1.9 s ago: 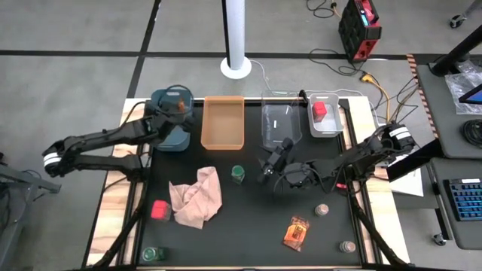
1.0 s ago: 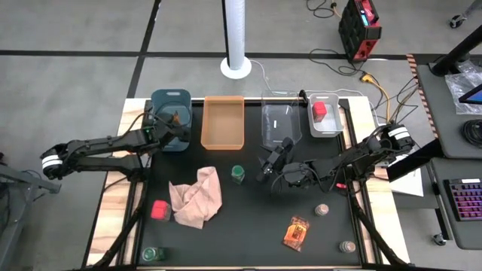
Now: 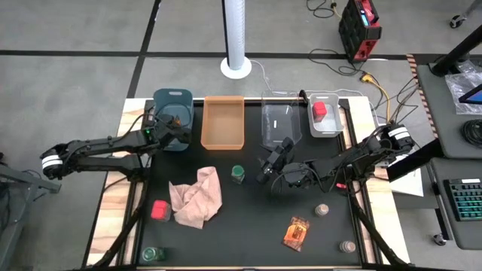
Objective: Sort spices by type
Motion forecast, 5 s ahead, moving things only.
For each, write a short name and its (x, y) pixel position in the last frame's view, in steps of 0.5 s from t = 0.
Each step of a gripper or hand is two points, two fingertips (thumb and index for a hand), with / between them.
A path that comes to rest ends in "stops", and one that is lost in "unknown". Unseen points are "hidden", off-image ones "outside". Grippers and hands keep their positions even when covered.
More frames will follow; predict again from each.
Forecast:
green-capped spice bottle: (238, 175) (238, 175) (238, 175) (238, 175) (238, 175) (238, 175) (238, 174) (233, 162) (229, 127) (225, 119) hidden
left gripper: (174, 124)/(182, 127) (172, 122)/(185, 128) (169, 119)/(188, 128) (177, 137)/(195, 144) (183, 151)/(200, 156) (183, 151)/(200, 155) (182, 150)/(199, 155) (176, 149)/(194, 151) (169, 146)/(187, 146) stops
right gripper: (258, 157)/(261, 145) (258, 157)/(261, 145) (258, 157)/(261, 145) (249, 170)/(253, 155) (241, 181)/(245, 164) (236, 181)/(241, 166) (234, 180)/(239, 168) (230, 168)/(234, 157) (226, 134)/(230, 122) (224, 125)/(228, 114) (224, 128)/(229, 117)

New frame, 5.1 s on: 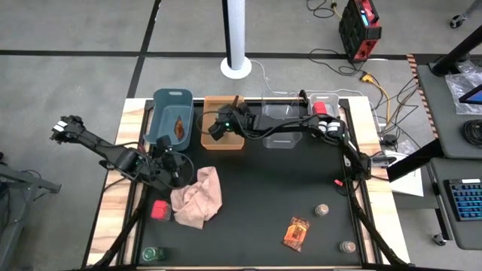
green-capped spice bottle: hidden (236, 135) (236, 135) (236, 136) (235, 137) (235, 137) (235, 135) (235, 129) (245, 167) (247, 179) (247, 182)
left gripper: (170, 147)/(188, 148) (170, 147)/(188, 148) (170, 147)/(188, 148) (170, 147)/(189, 149) (171, 147)/(189, 149) (171, 147)/(189, 149) (171, 147)/(189, 149) (172, 147)/(190, 150) (192, 158)/(204, 173) (207, 161)/(213, 179) (218, 163)/(219, 181)
right gripper: (224, 129)/(229, 118) (229, 134)/(237, 129) (231, 136)/(241, 134) (231, 136)/(241, 135) (230, 136)/(240, 135) (230, 136)/(240, 135) (230, 135)/(240, 135) (230, 129)/(240, 128) (240, 170)/(249, 164) (243, 184)/(251, 175) (244, 189)/(250, 177)

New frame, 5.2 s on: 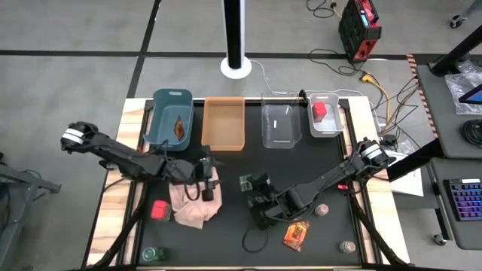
green-capped spice bottle: (247, 184) (246, 178) (246, 177) (246, 176) (245, 169) (240, 166) (236, 171) (236, 171) (237, 170) (238, 162) (238, 152)
left gripper: (223, 163)/(221, 181) (230, 165)/(229, 187) (236, 167)/(235, 187) (241, 168)/(241, 182) (239, 165)/(242, 175) (232, 164)/(236, 175) (226, 169)/(231, 180) (225, 170)/(230, 180) (226, 169)/(230, 179) (219, 163)/(227, 178) (210, 157)/(222, 176)
right gripper: (244, 190)/(250, 178) (245, 185)/(251, 172) (246, 185)/(250, 171) (247, 184)/(250, 168) (252, 180)/(256, 160) (264, 176)/(268, 155) (261, 176)/(261, 157) (250, 177)/(249, 158) (247, 175)/(245, 159) (246, 167)/(244, 153) (246, 158)/(244, 145)

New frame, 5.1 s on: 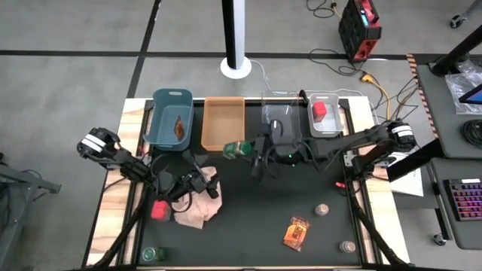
green-capped spice bottle: (238, 150) (246, 109) (233, 104) (223, 106) (221, 113) (224, 119) stops
left gripper: (209, 156)/(221, 176) (203, 152)/(218, 169) (209, 163)/(212, 184) (190, 141)/(203, 155) (187, 136)/(201, 149) (189, 135)/(202, 148) (190, 135)/(203, 148) (191, 134)/(203, 148) (192, 134)/(203, 148) (192, 134)/(203, 148) (198, 145)/(206, 162)
right gripper: (246, 157)/(244, 143) (249, 117)/(248, 103) (229, 109)/(237, 101) (218, 107)/(228, 104) (216, 112)/(227, 110) (219, 117)/(230, 115) (219, 118)/(231, 116) (218, 118)/(230, 115) (217, 117)/(230, 115) (215, 116)/(233, 114) (223, 113)/(240, 110)
human hand: outside outside outside (246, 268)/(238, 254) (247, 269)/(238, 258) (253, 269)/(242, 264) (252, 269)/(242, 263) (249, 269)/(241, 260) (247, 269)/(240, 256) (248, 269)/(241, 251) outside

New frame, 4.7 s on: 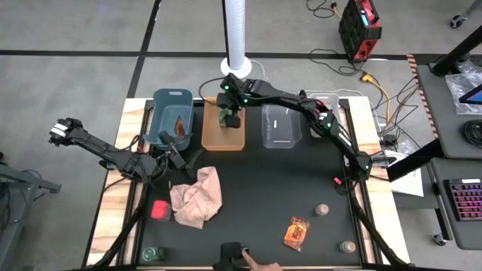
left gripper: (192, 134)/(203, 148) (204, 154)/(209, 174) (208, 158)/(211, 177) (209, 161)/(213, 182) (211, 161)/(214, 182) (213, 161)/(216, 181) (215, 159)/(216, 180) (201, 147)/(208, 165) stops
right gripper: (215, 113)/(233, 111) (229, 112)/(246, 109) (237, 176)/(255, 171) (242, 185)/(260, 181) (259, 194)/(276, 187) (279, 203)/(293, 193) (297, 212)/(310, 199) (308, 214)/(322, 201) (313, 217)/(328, 204) stops

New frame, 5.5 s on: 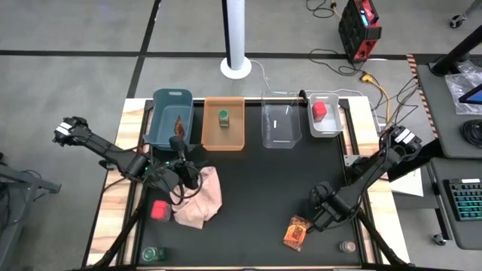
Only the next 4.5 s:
right gripper: (317, 214)/(326, 206) (297, 197)/(306, 189) (289, 136)/(298, 129) (286, 111)/(295, 106) (278, 110)/(288, 107) (274, 113)/(284, 110) (272, 113)/(282, 111) stops

